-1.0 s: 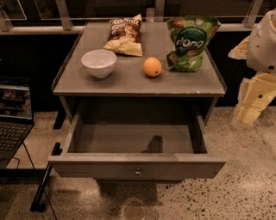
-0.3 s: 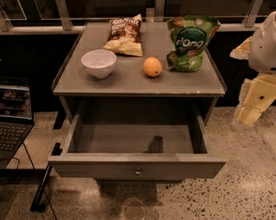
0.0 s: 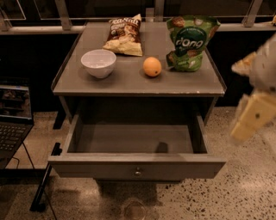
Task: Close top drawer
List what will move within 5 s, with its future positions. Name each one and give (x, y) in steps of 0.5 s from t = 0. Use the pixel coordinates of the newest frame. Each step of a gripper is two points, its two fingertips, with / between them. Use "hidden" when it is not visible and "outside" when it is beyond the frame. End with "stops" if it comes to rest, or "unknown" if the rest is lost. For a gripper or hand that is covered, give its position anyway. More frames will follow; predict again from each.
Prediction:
gray top drawer: (138, 140) (138, 140) (138, 140) (138, 140) (138, 140) (138, 140) (138, 140) (138, 139) (138, 134) (138, 131) (138, 129)
robot gripper: (233, 142)/(232, 69) (212, 172)/(230, 111) (204, 174)/(223, 130) (203, 162)/(214, 137) (201, 150)/(205, 144) (202, 153)/(204, 150) (201, 167)/(203, 165) (198, 173)/(200, 171) (194, 174)/(196, 171) (187, 166)/(190, 163) (183, 161)/(185, 158)

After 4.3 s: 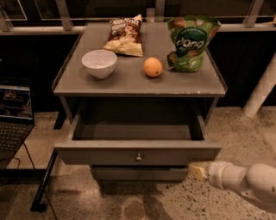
gray top drawer: (138, 132) (138, 129) (138, 127) (138, 125) (138, 122) (138, 119) stops
robot gripper: (189, 167)/(191, 165) (185, 162)/(187, 160) (180, 157)/(182, 155) (176, 153)/(177, 151) (171, 148)/(172, 146) (167, 142)/(169, 140) (166, 138)/(168, 136) (164, 137)/(166, 135) (169, 147)/(171, 144) (174, 155)/(175, 152) (176, 157)/(177, 155)

